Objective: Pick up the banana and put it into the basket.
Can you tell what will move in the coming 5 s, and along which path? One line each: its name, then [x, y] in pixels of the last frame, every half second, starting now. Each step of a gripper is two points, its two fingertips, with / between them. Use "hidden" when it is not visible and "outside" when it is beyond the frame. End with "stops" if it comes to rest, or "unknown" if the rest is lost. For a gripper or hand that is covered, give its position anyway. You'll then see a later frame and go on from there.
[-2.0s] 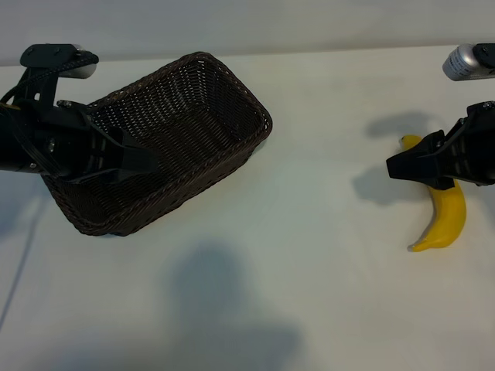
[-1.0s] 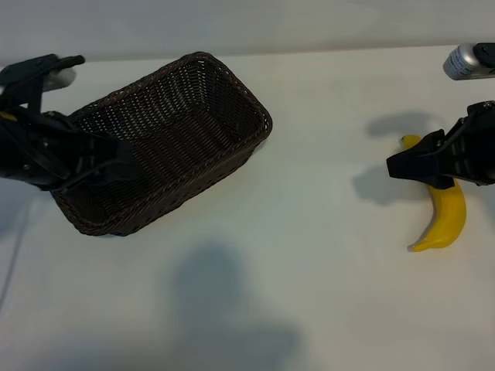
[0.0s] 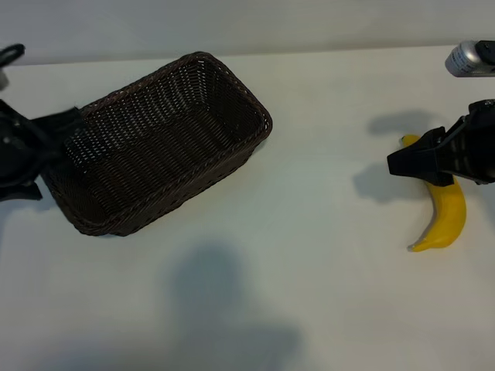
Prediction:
dark brown wicker basket: [157, 145] [157, 145] [157, 145] [157, 145] [157, 145] [164, 143] [175, 139] [182, 130] [200, 135] [238, 159] [271, 170]
robot's left gripper: [37, 189]/[71, 170] [36, 193]/[70, 174] [25, 198]/[57, 176] [45, 204]/[75, 184] [56, 206]/[84, 188] [66, 199]/[79, 191] [84, 191]/[93, 185] [82, 147]/[91, 142] [102, 143]/[111, 140] [153, 157]/[162, 155] [181, 173]/[190, 172]

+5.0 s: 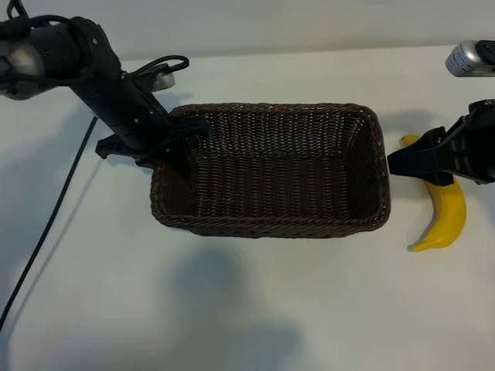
robot's left gripper: [180, 173]/[188, 172] [184, 173]/[193, 171] [176, 177]/[202, 171] [136, 120]/[168, 117] [70, 92]/[104, 93] [15, 74]/[52, 74] outside/[2, 47] outside outside outside outside

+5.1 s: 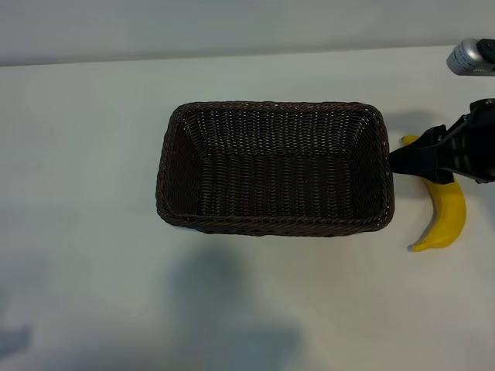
yellow banana: [442, 194] [442, 194] [442, 194] [442, 194] [442, 194] [442, 194] [443, 194] [445, 192] [452, 193] [468, 157] [436, 118]
robot's right gripper: [396, 163]/[425, 157] [421, 121]/[455, 114] [446, 127]/[483, 124] [455, 159]/[493, 157] [445, 170]/[481, 169] [433, 174]/[468, 173] [430, 185]/[464, 184] [435, 184]/[467, 182] [440, 188]/[466, 186] [460, 150]/[488, 147] [422, 108]/[449, 101]

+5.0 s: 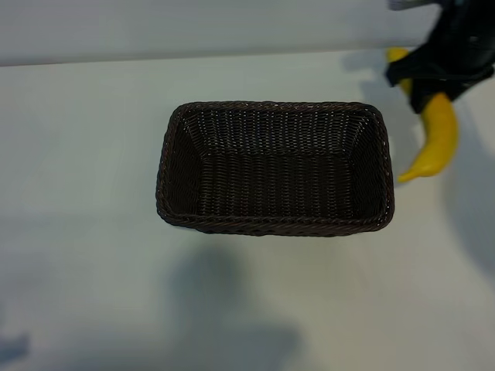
yellow banana: [432, 115] [353, 134] [301, 129] [287, 147] [282, 157] [280, 162] [279, 167] stops
robot's right gripper: [415, 106]/[441, 98] [335, 127]/[357, 110] [292, 132]/[289, 103] [278, 151]/[273, 125] [273, 162]/[270, 136] [273, 164]/[269, 132] [286, 141]/[283, 108] [347, 106]/[364, 80] [428, 82]/[461, 78] [451, 88]/[485, 87] [489, 99]/outside

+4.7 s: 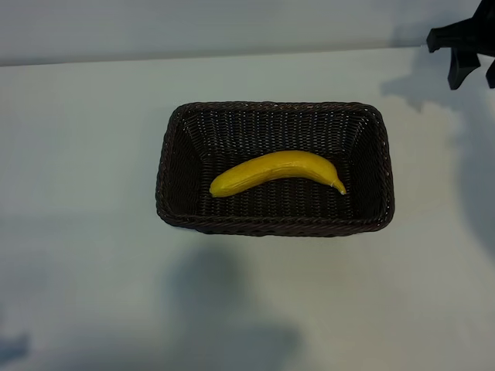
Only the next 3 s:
robot's right gripper: [456, 82]/[490, 80] outside outside outside outside outside outside

